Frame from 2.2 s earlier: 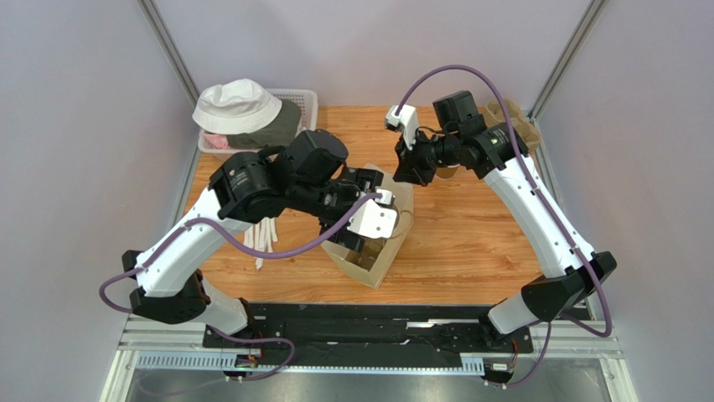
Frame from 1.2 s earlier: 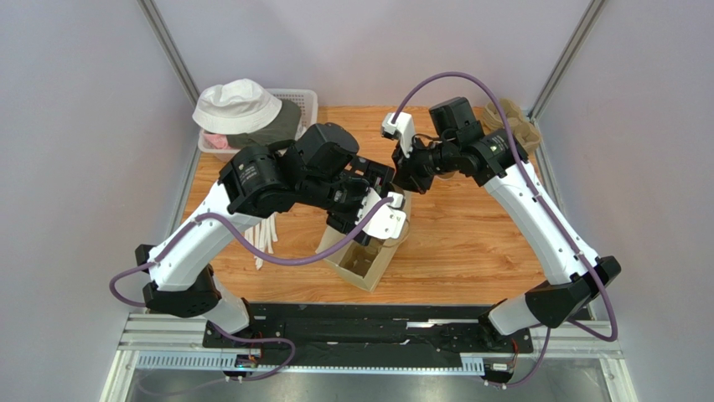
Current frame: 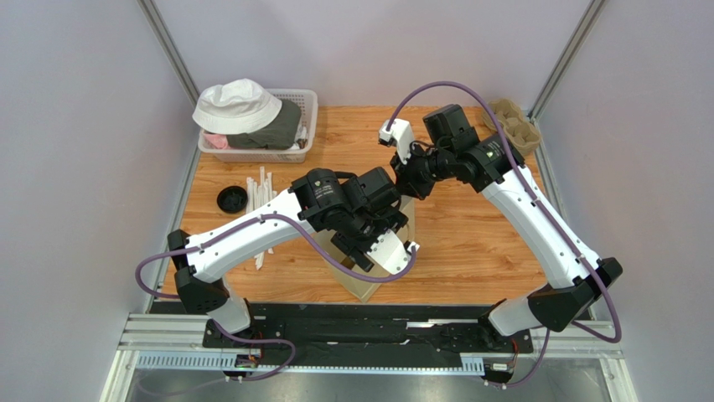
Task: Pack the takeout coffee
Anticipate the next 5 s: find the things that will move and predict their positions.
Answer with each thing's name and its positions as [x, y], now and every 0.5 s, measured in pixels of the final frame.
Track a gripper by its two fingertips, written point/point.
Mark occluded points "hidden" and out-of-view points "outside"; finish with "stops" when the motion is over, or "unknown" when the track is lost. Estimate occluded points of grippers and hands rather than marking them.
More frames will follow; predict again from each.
brown paper bag: [369, 241] [375, 241] [373, 243] [369, 244] [362, 246] stops
robot's left gripper: [380, 217]/[358, 245] [365, 223]/[342, 251] [367, 227]/[342, 253] [365, 231]/[341, 256] [353, 235]/[328, 260] [349, 235]/[324, 261] [349, 236]/[324, 261] [346, 230]/[323, 257] [344, 226]/[322, 254] [350, 224]/[329, 252] [350, 225]/[330, 253]
robot's right gripper: [395, 192]/[395, 192] [398, 204]/[401, 197] [381, 202]/[386, 176] [357, 191]/[358, 180] [371, 186]/[371, 186] [369, 204]/[373, 180] [354, 206]/[352, 191] [364, 201]/[364, 201] [379, 213]/[379, 213] [373, 219]/[377, 195] [366, 204]/[366, 204]

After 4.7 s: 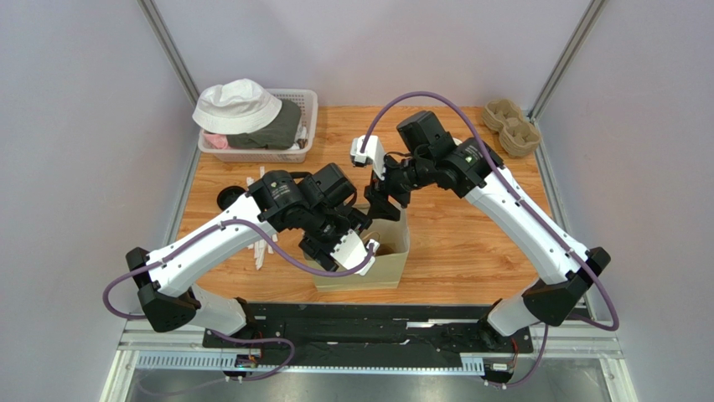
brown paper bag: [359, 249] [359, 243] [358, 227] [361, 229] [364, 230] [367, 233] [371, 237] [368, 235] [366, 243] [356, 237] [352, 233]
cardboard cup carrier: hidden hidden [367, 219] [369, 223] [371, 226] [373, 227] [375, 232] [372, 232] [371, 238] hidden hidden
robot's left gripper: [351, 225]/[330, 252] [350, 225]/[331, 253] [344, 223]/[331, 253] [341, 215]/[336, 248] [334, 210]/[332, 244] [334, 212]/[334, 247] [335, 206]/[339, 241] [330, 205]/[335, 240] [340, 211]/[342, 246] [341, 219]/[336, 251] [344, 214]/[336, 244]
robot's right gripper: [368, 216]/[372, 192] [366, 199]/[366, 199] [376, 196]/[376, 196] [373, 205]/[373, 205] [380, 200]/[380, 200] [381, 203]/[381, 203] [381, 214]/[381, 214] [382, 214]/[382, 214] [376, 218]/[376, 218] [370, 222]/[370, 222] [369, 225]/[369, 225]

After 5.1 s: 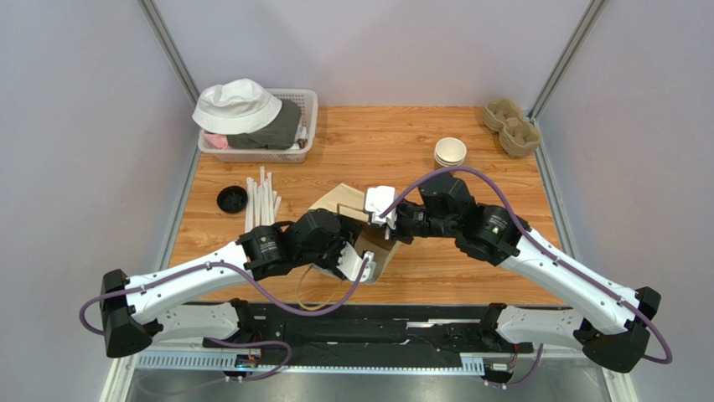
brown paper bag: [351, 233] [350, 247] [348, 252] [346, 250] [342, 252] [341, 252] [341, 247] [344, 240] [348, 232] [352, 226] [355, 224]
robot's left gripper: [346, 216]/[337, 245] [351, 222]/[340, 251] [340, 223]/[329, 252] [334, 223]/[324, 253] [333, 226]/[323, 256] [335, 224]/[326, 253] [333, 221]/[325, 250] [333, 221]/[324, 250] [337, 217]/[327, 245] [339, 212]/[329, 238] [340, 211]/[331, 237]
robot's right gripper: [368, 226]/[368, 226] [364, 223]/[364, 223] [364, 228]/[364, 228] [360, 227]/[360, 227] [360, 226]/[360, 226] [359, 227]/[359, 227] [359, 228]/[359, 228] [360, 223]/[360, 223] [363, 208]/[363, 208] [366, 198]/[366, 198] [368, 194]/[368, 194]

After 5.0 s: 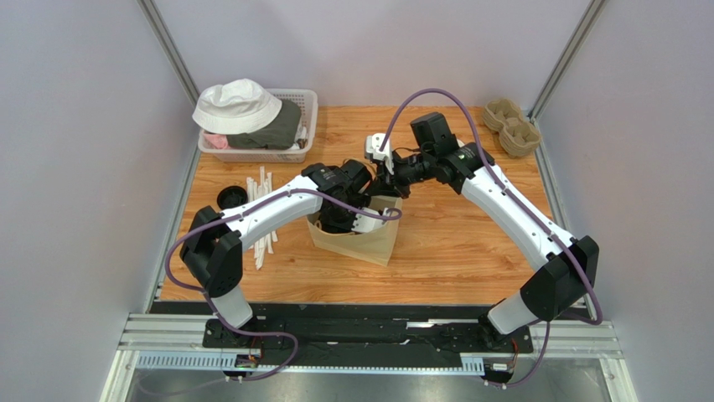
robot's left gripper: [340, 211]/[331, 237] [340, 210]/[332, 236] [342, 209]/[335, 236] [342, 207]/[335, 237] [342, 207]/[335, 237] [344, 201]/[338, 232] [343, 195]/[337, 228] [341, 181]/[336, 217] [320, 150]/[329, 190] [246, 171]/[273, 176] [253, 202]/[262, 201]
robot's right gripper: [368, 194]/[368, 194] [369, 193]/[369, 193] [370, 191]/[370, 191] [371, 188]/[371, 188] [371, 185]/[371, 185] [370, 179]/[370, 179] [371, 177]/[371, 177] [371, 177]/[371, 177] [372, 180]/[372, 180] [376, 183]/[376, 183] [380, 187]/[380, 187]

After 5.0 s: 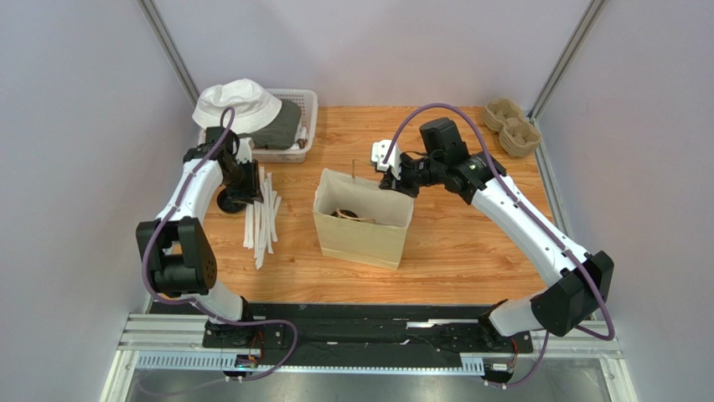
robot's left gripper: [254, 202]/[263, 200] [262, 186]/[268, 185] [266, 187]/[273, 186] [267, 191]/[274, 189] [268, 191]/[271, 190] [267, 192]/[269, 192] [269, 193]/[269, 193] [267, 182]/[267, 182] [272, 184]/[279, 182] [271, 192]/[276, 191] [268, 195]/[273, 194]
robot's right gripper: [381, 187]/[381, 187] [382, 187]/[383, 185] [385, 187]/[386, 182] [385, 185]/[386, 179] [385, 184]/[386, 179] [385, 185]/[386, 180] [385, 184]/[386, 180] [384, 187]/[387, 173] [383, 193]/[389, 167] stops

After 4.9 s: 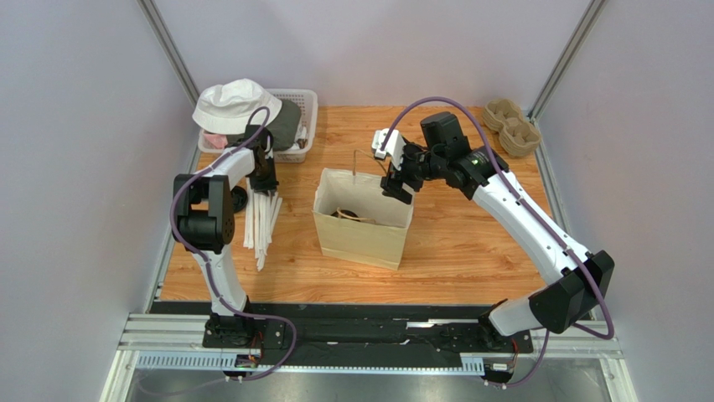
white wrapped straw: [267, 212] [268, 208] [267, 204] [272, 157] [286, 138] [299, 137] [305, 136] [327, 142] [363, 182] [376, 206] [376, 220]
robot's left gripper: [268, 194]/[273, 193] [268, 196]/[269, 196] [268, 183]/[268, 183] [268, 144]/[268, 144] [290, 117]/[290, 117] [298, 134]/[298, 134] [296, 134]/[298, 139] [264, 138]/[292, 156] [262, 150]/[292, 160] [264, 157]/[295, 168] [263, 169]/[293, 174]
robot's right gripper: [384, 193]/[391, 165] [384, 193]/[391, 165] [383, 185]/[392, 152] [384, 146]/[404, 109] [324, 114]/[337, 78] [296, 123]/[300, 101] [285, 116]/[285, 116] [323, 112]/[323, 112] [344, 167]/[344, 167] [353, 191]/[353, 191] [352, 207]/[362, 180]

